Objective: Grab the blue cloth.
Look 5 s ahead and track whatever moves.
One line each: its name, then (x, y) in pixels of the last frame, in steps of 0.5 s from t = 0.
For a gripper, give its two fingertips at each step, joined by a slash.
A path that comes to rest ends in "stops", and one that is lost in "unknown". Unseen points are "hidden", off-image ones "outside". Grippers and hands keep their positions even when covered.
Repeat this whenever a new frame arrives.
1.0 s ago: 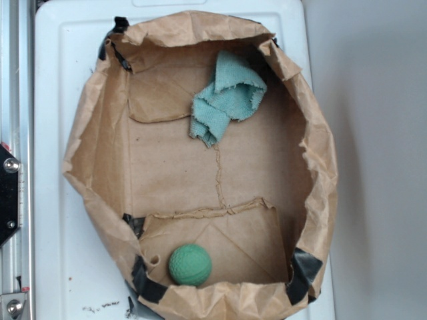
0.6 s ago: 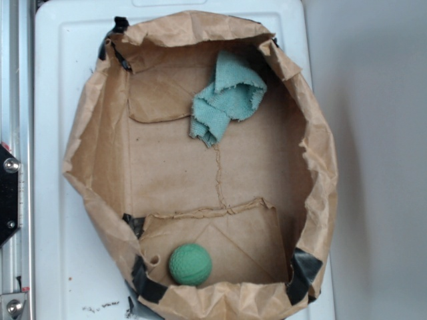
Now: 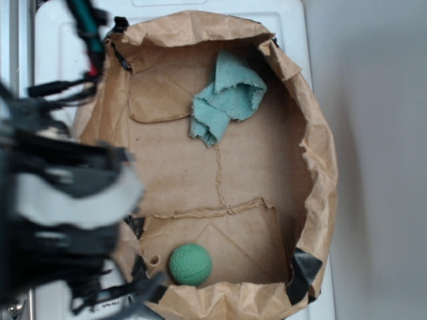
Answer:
blue cloth: (227, 97) (227, 97) (227, 97) (227, 97) (227, 97) (227, 97) (228, 98) (228, 99) (223, 101) (207, 108) (197, 112)
black robot gripper: (83, 157)/(80, 247) (167, 148)/(165, 233) (203, 138)/(195, 218) (213, 133)/(202, 211) (213, 129)/(202, 208) (216, 74)/(205, 144) (224, 83)/(215, 132) (232, 93)/(224, 120) (225, 97)/(220, 116) (214, 97)/(212, 118) (207, 97)/(207, 120)

